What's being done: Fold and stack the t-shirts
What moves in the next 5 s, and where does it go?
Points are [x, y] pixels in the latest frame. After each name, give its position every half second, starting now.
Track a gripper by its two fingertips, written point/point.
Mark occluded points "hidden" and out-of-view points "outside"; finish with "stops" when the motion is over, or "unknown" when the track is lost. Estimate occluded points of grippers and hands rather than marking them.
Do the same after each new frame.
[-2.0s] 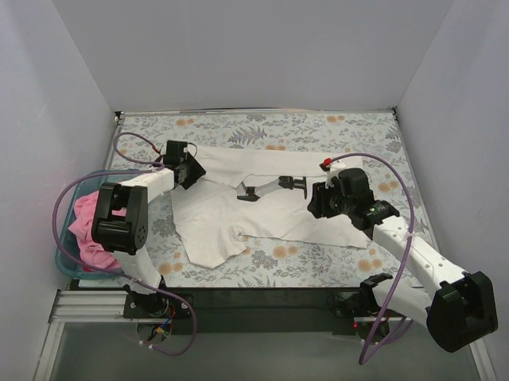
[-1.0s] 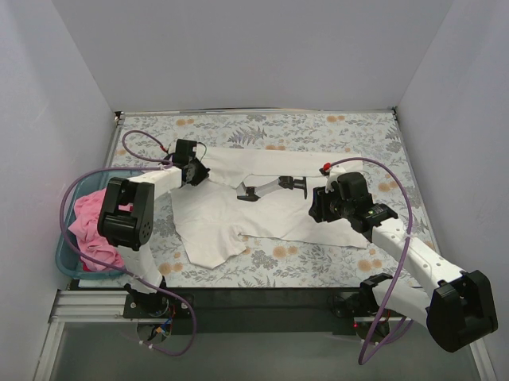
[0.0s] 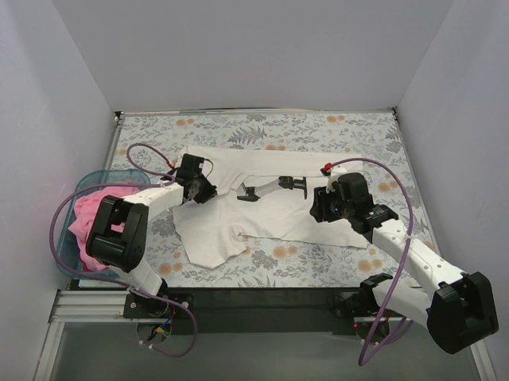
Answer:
robot's left gripper: [213, 196]/[216, 192] [223, 189]/[234, 187] [234, 181]/[244, 183] [235, 182]/[242, 184] [234, 184]/[241, 186] [235, 186]/[238, 187] [244, 188]/[247, 189] [231, 185]/[247, 186] [194, 148]/[201, 145] [194, 156]/[199, 153] [191, 153]/[195, 149]
robot's right gripper: [310, 211]/[321, 208] [311, 211]/[322, 208] [312, 209]/[323, 206] [313, 206]/[330, 202] [315, 204]/[338, 200] [316, 204]/[341, 200] [317, 204]/[342, 200] [321, 194]/[348, 193] [343, 168]/[355, 172] [348, 168]/[359, 174] [352, 159]/[362, 166]

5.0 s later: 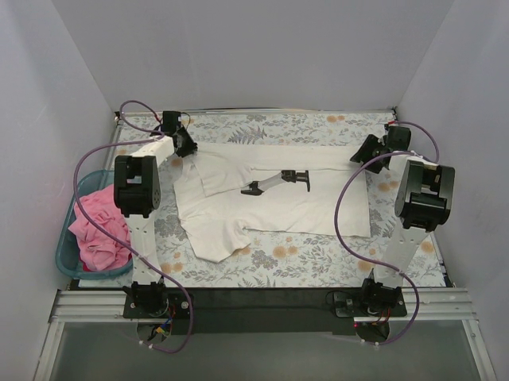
robot's left gripper: [191, 153]/[196, 149] [180, 156]/[192, 147] [185, 190]/[199, 181] [183, 195]/[197, 188] [183, 195]/[197, 188] [183, 195]/[197, 188] [183, 195]/[197, 188] [184, 194]/[197, 187] [183, 194]/[196, 187] [172, 210]/[185, 202] [173, 225]/[184, 218]
robot's right gripper: [353, 159]/[363, 166] [363, 160]/[370, 165] [360, 164]/[365, 167] [361, 166]/[362, 166] [364, 162]/[365, 163] [364, 166]/[365, 167] [361, 168]/[368, 172] [354, 148]/[359, 152] [358, 156]/[363, 160] [357, 163]/[371, 170] [351, 216]/[369, 223]

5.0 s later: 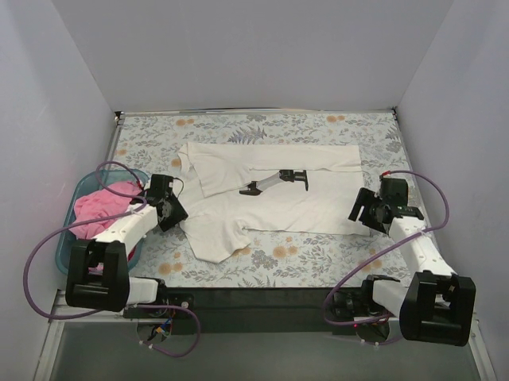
white t-shirt with black print: [266, 194] [266, 194] [266, 194] [267, 195] [267, 195] [267, 190] [267, 183] [268, 179] stops
robot's left gripper: [174, 225]/[184, 218] [178, 223]/[180, 221] [178, 223]/[180, 221] [178, 223]/[180, 221] [177, 223]/[179, 222] [176, 204]/[179, 202] [177, 194]/[179, 193] [177, 185]/[180, 183] [178, 181]/[181, 179] [178, 180]/[181, 178] [176, 183]/[178, 182]
robot's right gripper: [351, 217]/[370, 225] [360, 227]/[378, 236] [362, 232]/[374, 238] [368, 232]/[371, 233] [371, 233]/[372, 234] [374, 214]/[376, 215] [373, 198]/[375, 199] [371, 187]/[373, 188] [371, 180]/[372, 180] [367, 181]/[369, 182] [366, 181]/[367, 181]

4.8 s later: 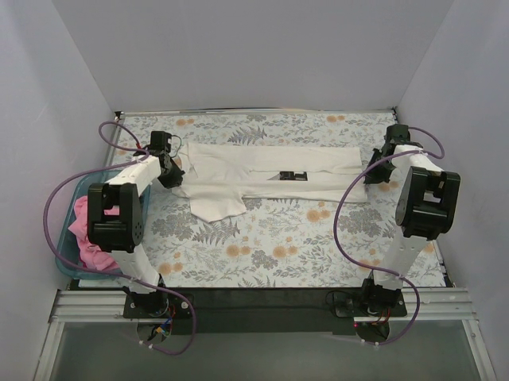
robot's left gripper: [177, 185]/[179, 183] [175, 183]/[178, 181] [165, 187]/[180, 176] [180, 221]/[199, 211] [195, 224]/[204, 220] [209, 179]/[212, 178] [197, 200]/[211, 193] [187, 226]/[203, 218] [195, 220]/[198, 218] [207, 184]/[210, 183] [223, 148]/[225, 147]
robot's right gripper: [366, 182]/[367, 183] [363, 181]/[364, 182] [353, 173]/[369, 178] [311, 189]/[330, 190] [305, 208]/[323, 207] [309, 210]/[328, 209] [308, 210]/[328, 208] [308, 211]/[331, 209] [312, 212]/[335, 210] [312, 211]/[336, 210] [312, 206]/[336, 204]

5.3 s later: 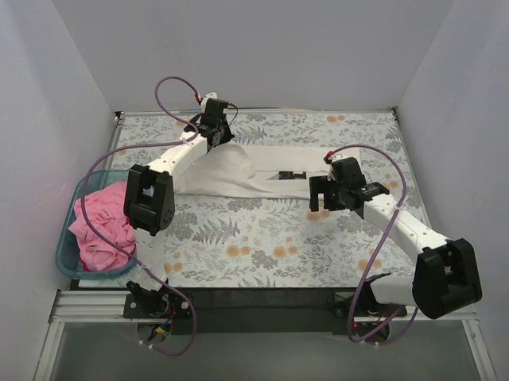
robot's left gripper: [224, 137]/[227, 137] [220, 142]/[222, 140] [214, 141]/[216, 139] [206, 145]/[219, 138] [181, 182]/[192, 174] [171, 194]/[179, 187] [171, 187]/[186, 177] [175, 199]/[192, 191] [177, 197]/[193, 188] [179, 196]/[195, 188] [183, 195]/[199, 187]
robot's right gripper: [311, 205]/[335, 203] [311, 203]/[334, 201] [315, 196]/[338, 196] [316, 190]/[334, 191] [325, 188]/[343, 190] [340, 192]/[356, 197] [329, 191]/[345, 194] [295, 184]/[308, 185] [286, 183]/[299, 183] [295, 165]/[308, 166] [328, 178]/[341, 180]

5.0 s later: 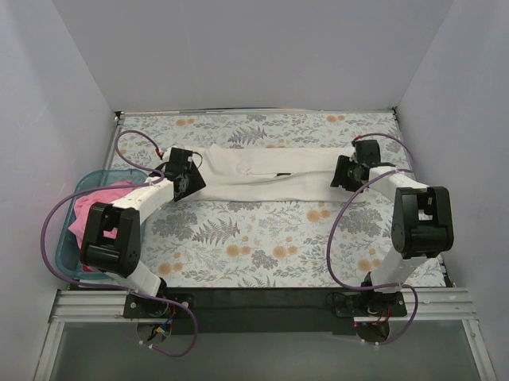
white t-shirt with black print: [266, 175] [266, 177] [266, 190] stops
robot's left gripper: [185, 194]/[200, 186] [181, 196]/[193, 187] [175, 219]/[189, 208] [194, 168]/[210, 162] [208, 156]/[220, 156] [211, 158]/[220, 159] [216, 161]/[219, 161] [217, 161]/[219, 161] [217, 160]/[219, 160] [215, 156]/[217, 156] [207, 147]/[210, 147]
robot's right gripper: [333, 184]/[346, 188] [349, 194]/[361, 200] [353, 208]/[366, 216] [307, 180]/[320, 181] [273, 174]/[283, 175] [258, 178]/[267, 180] [248, 179]/[257, 181] [246, 179]/[251, 181] [247, 180]/[248, 181] [248, 170]/[249, 170] [248, 164]/[249, 164]

